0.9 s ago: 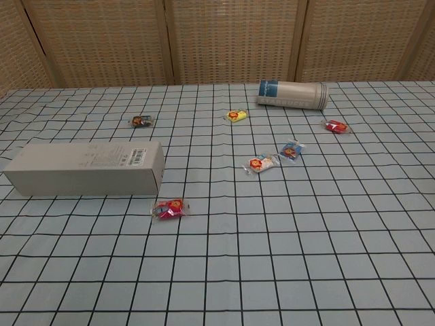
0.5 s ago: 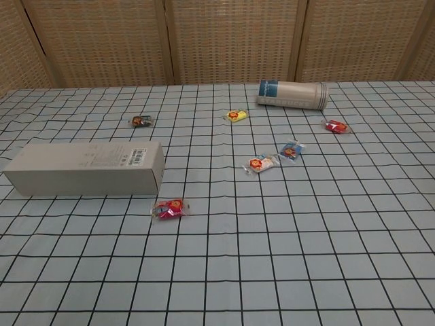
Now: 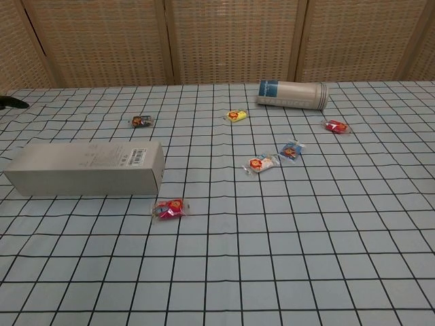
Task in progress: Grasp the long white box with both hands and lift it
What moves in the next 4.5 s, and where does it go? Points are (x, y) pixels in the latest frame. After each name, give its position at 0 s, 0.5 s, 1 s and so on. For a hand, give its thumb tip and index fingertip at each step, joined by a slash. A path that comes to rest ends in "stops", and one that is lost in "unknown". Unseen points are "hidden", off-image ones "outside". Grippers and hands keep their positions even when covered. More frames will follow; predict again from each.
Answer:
long white box: (86, 168) (86, 168) (92, 153) (143, 108) (239, 96) (290, 98) (307, 101) (312, 98) (317, 96) (331, 94)
left robot hand: (0, 166)/(29, 106) (46, 188)/(77, 126) (68, 180)/(82, 128) (116, 140)/(125, 87) (207, 129)/(215, 74) (255, 132)/(261, 77) (270, 134)/(275, 78) (274, 131)/(278, 75) (271, 125)/(276, 64) (254, 110)/(266, 33)
right robot hand: outside outside outside outside (428, 88)/(373, 7) (399, 107)/(346, 37) (372, 126)/(332, 63) (360, 124)/(331, 66) (361, 124)/(339, 66) (371, 122)/(351, 65)

